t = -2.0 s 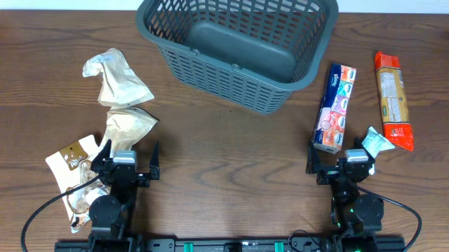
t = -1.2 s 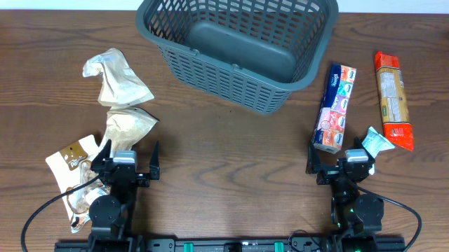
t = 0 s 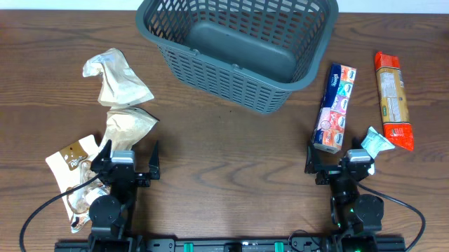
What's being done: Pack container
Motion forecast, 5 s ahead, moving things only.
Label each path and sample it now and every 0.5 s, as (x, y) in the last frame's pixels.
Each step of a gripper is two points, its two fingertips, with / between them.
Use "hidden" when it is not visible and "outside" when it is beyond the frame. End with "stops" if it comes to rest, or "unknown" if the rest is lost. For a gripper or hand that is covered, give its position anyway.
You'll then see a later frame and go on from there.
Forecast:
robot's left gripper: (111, 142)/(150, 142) (90, 117)/(136, 116) (87, 50)/(138, 54) (102, 45)/(137, 51) (121, 39)/(122, 39) (125, 31)/(126, 31) (165, 2)/(165, 2) (175, 24)/(176, 24) (175, 29)/(176, 30) (177, 32)/(178, 33) (182, 39)/(182, 39)
robot's right gripper: (312, 142)/(349, 139) (320, 129)/(360, 125) (316, 78)/(357, 69) (348, 45)/(349, 45) (350, 40)/(350, 40) (339, 45)/(339, 45) (328, 54)/(328, 54) (317, 78)/(317, 78) (290, 106)/(290, 106) (272, 112)/(272, 112) (268, 110)/(268, 110)

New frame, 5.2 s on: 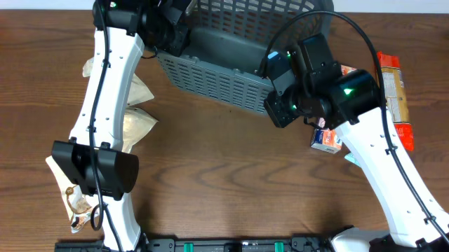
robot's left gripper: (181, 40)/(181, 40) (180, 41)/(181, 42) (179, 49)/(180, 49) (185, 53)/(185, 53) (185, 54)/(186, 55) (184, 54)/(184, 54) (170, 41)/(183, 48) (163, 38)/(180, 47) (152, 27)/(171, 37) (157, 23)/(166, 28) (162, 33)/(170, 36)
robot's right gripper: (268, 104)/(268, 104) (267, 104)/(267, 104) (279, 96)/(279, 96) (285, 92)/(285, 92) (290, 91)/(290, 91) (291, 90)/(291, 90) (291, 93)/(296, 90) (287, 88)/(308, 78) (308, 35)/(308, 35) (295, 31)/(295, 31) (293, 53)/(293, 53)

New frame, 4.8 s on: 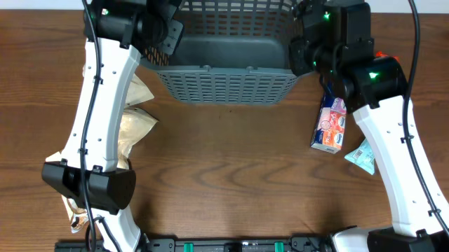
grey plastic basket: (229, 46) (229, 46) (229, 46) (229, 49) (230, 53) (230, 54) stops
robot's left gripper: (162, 30)/(170, 34) (160, 42)/(168, 46) (159, 54)/(166, 58) (157, 63)/(165, 66) (156, 68)/(164, 71) (155, 72)/(163, 75) (154, 75)/(162, 77) (154, 75)/(162, 78) (153, 53)/(172, 59) (125, 33)/(164, 48) (23, 64)/(79, 63)
robot's right gripper: (295, 43)/(295, 43) (290, 57)/(290, 57) (291, 58)/(291, 58) (294, 61)/(294, 61) (295, 65)/(295, 65) (295, 71)/(295, 71) (296, 73)/(296, 73) (296, 72)/(296, 72) (289, 46)/(302, 42) (308, 29)/(356, 15) (432, 64)/outside

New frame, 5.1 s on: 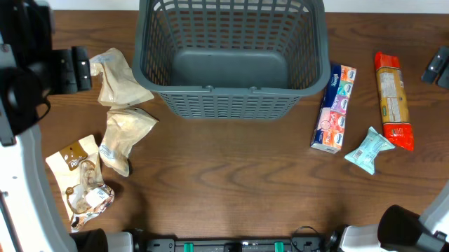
Kleenex tissue multipack: (334, 108) (334, 108) (334, 108) (334, 108) (333, 107) (331, 106) (330, 105) (333, 104) (337, 103) (317, 83) (269, 42)
robot's left gripper: (21, 68)/(76, 65) (62, 89)/(105, 88) (63, 87)/(107, 86) stops
robot's right gripper: (435, 69)/outside (373, 93)/(410, 110) (338, 96)/(371, 112) (332, 111)/(362, 127) (327, 118)/(352, 132) (325, 117)/(340, 125) (323, 116)/(341, 125) (323, 120)/(343, 129) (332, 124)/(338, 127) (354, 85)/(361, 87) (345, 19)/(355, 17)

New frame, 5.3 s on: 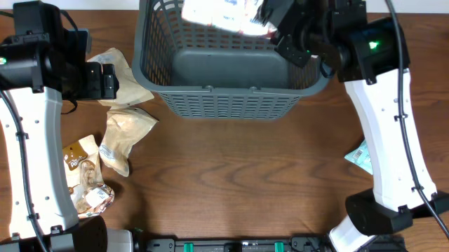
Kleenex tissue multipack: (237, 15) (232, 48) (231, 70) (231, 74) stops
orange spaghetti packet: hidden (394, 100) (394, 100) (394, 100) (394, 100) (394, 100) (394, 100) (395, 98) (381, 92) (385, 13) (258, 36)
robot's right gripper: (277, 34)/(283, 26) (254, 62)/(256, 55) (248, 78)/(259, 46) (285, 32)/outside (409, 57)/outside (399, 85)/(434, 88) (382, 104)/(413, 108) (388, 110)/(401, 113) (378, 102)/(381, 103) (375, 6)/(380, 3) (275, 50)/(276, 45)

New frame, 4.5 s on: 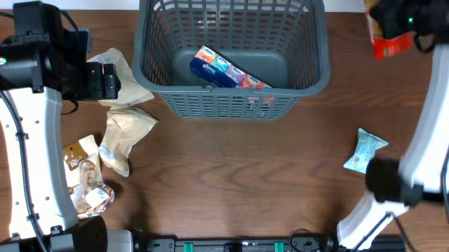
orange spaghetti packet: (385, 13) (258, 36) (237, 66) (229, 89) (226, 97) stops
small teal packet: (365, 152) hidden (365, 152) (365, 152) (365, 152) (365, 152) (365, 152) (365, 152) (364, 153) (371, 134) (369, 63)
robot's right gripper: (375, 6)/(380, 3) (275, 50)/(276, 45) (250, 77)/(249, 74) (257, 65)/(259, 46) (405, 30)/(437, 30) (424, 93)/outside (383, 130)/(421, 151) (362, 133)/(388, 151) (356, 143)/(377, 158) (365, 147)/(366, 148) (401, 35)/(403, 35)

